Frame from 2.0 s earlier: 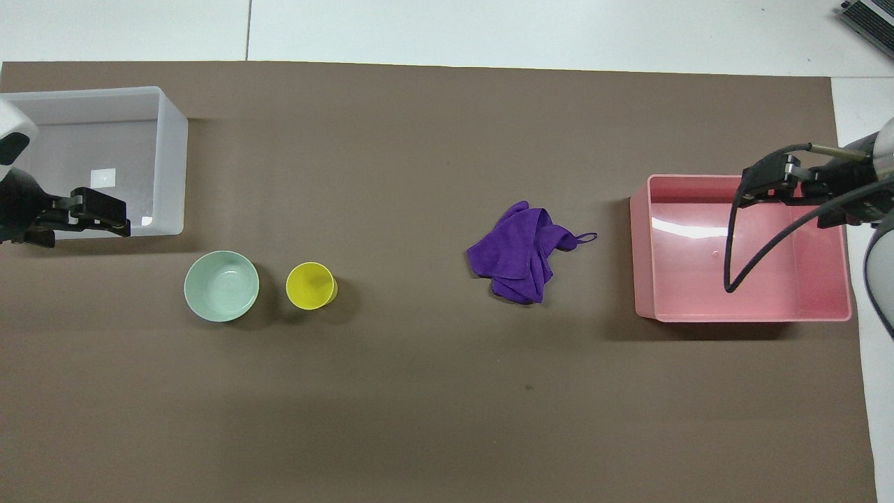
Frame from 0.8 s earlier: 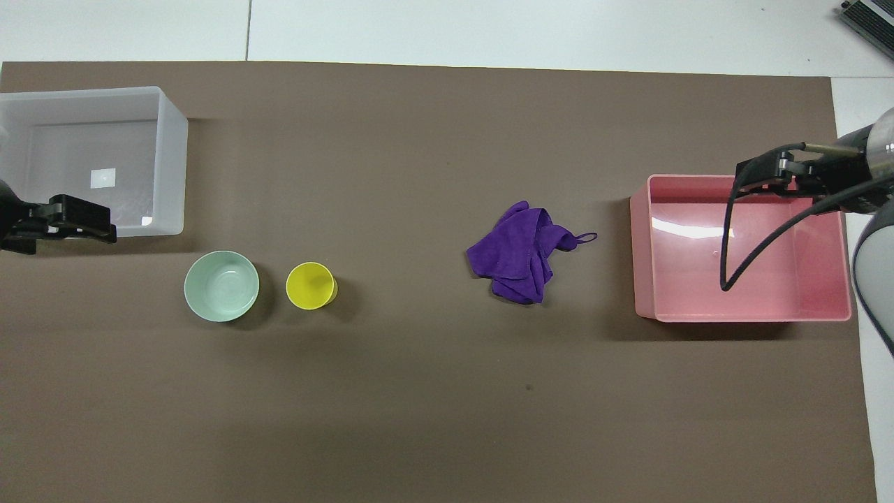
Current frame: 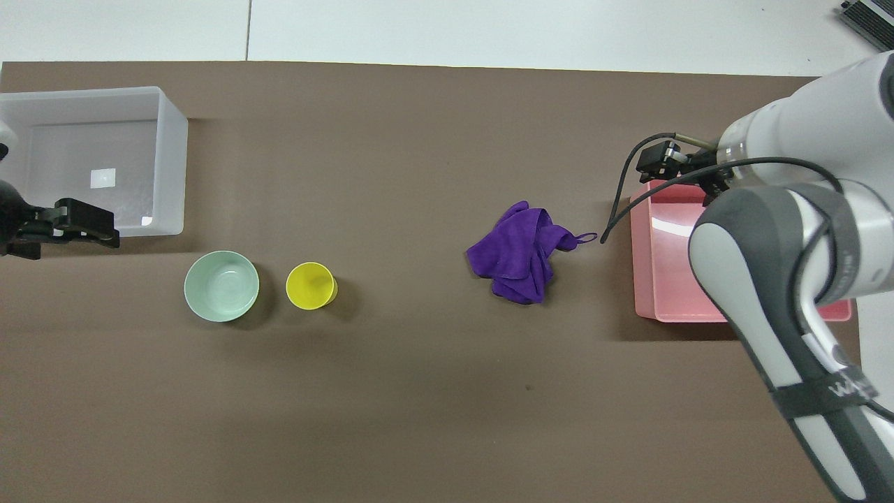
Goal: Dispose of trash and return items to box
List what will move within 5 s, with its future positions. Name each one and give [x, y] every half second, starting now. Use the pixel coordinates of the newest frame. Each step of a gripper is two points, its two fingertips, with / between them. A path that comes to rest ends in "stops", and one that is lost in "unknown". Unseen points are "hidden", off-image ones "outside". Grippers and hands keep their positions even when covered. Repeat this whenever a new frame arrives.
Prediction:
pale green bowl: [222, 285] [222, 285] [222, 285] [222, 285] [223, 285] [224, 288] [221, 288] [142, 227] [88, 185] [84, 171] [108, 181]
purple cloth: [521, 253] [521, 253] [521, 253] [521, 253] [524, 252] [586, 251] [695, 252] [743, 261] [723, 264] [723, 265] [707, 265]
robot's left gripper: [112, 240]/[39, 252] [136, 247]/[65, 256] [195, 270]/[134, 275] [227, 296]/[174, 301] [230, 300]/[184, 304] [213, 302]/[210, 302] [170, 290]/[168, 290] [103, 233]/[100, 233] [38, 179]/[36, 179] [73, 188]/[71, 188] [77, 166]/[40, 171]
robot's right gripper: [667, 209]/[616, 187] [629, 229]/[583, 208] [564, 241]/[519, 222] [544, 256]/[500, 240] [526, 253]/[509, 247] [590, 235]/[585, 233] [723, 246]/[717, 243] [745, 249]/[739, 246] [734, 257]/[727, 254] [773, 250]/[732, 228] [843, 227]/[774, 200]

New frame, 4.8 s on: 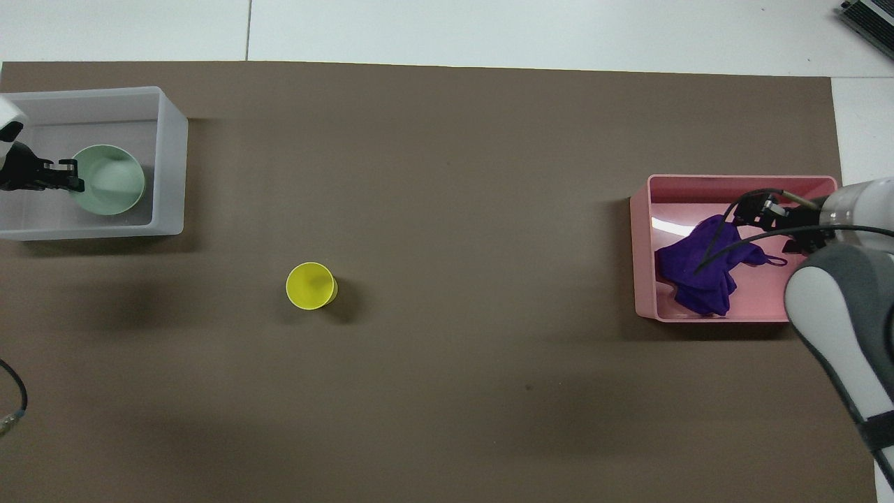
yellow cup: [311, 286] [311, 286] [311, 286] [311, 286] [311, 286] [309, 288] [206, 218] [102, 158] [91, 170] [86, 192] [88, 190]
robot's left gripper: [80, 183]/[58, 186] [123, 171]/[67, 170] [286, 238]/[232, 230] [310, 275]/[259, 266] [301, 291]/[272, 286] [289, 283]/[286, 283] [145, 201]/[142, 201] [53, 148]/[51, 148] [71, 182]/[69, 182] [70, 195]/[62, 193] [104, 176]/[51, 164]
robot's right gripper: [834, 230]/[770, 203] [850, 226]/[775, 200] [838, 234]/[762, 211] [836, 230]/[759, 217] [834, 231]/[757, 218] [827, 229]/[752, 216] [826, 230]/[751, 217] [824, 233]/[749, 220] [824, 230]/[750, 217] [824, 226]/[750, 213] [822, 223]/[748, 210]

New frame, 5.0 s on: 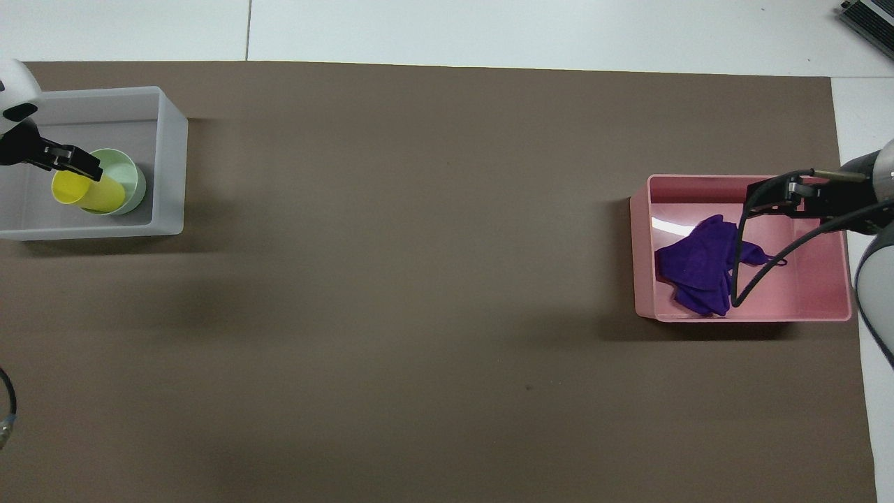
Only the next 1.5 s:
robot's left gripper: [102, 176]/[50, 164] [129, 186]/[57, 178] [108, 233]/[33, 228] [113, 236]/[40, 232]
robot's right gripper: [822, 223]/[748, 210] [816, 217]/[744, 204] [834, 224]/[760, 210] [848, 226]/[770, 211]

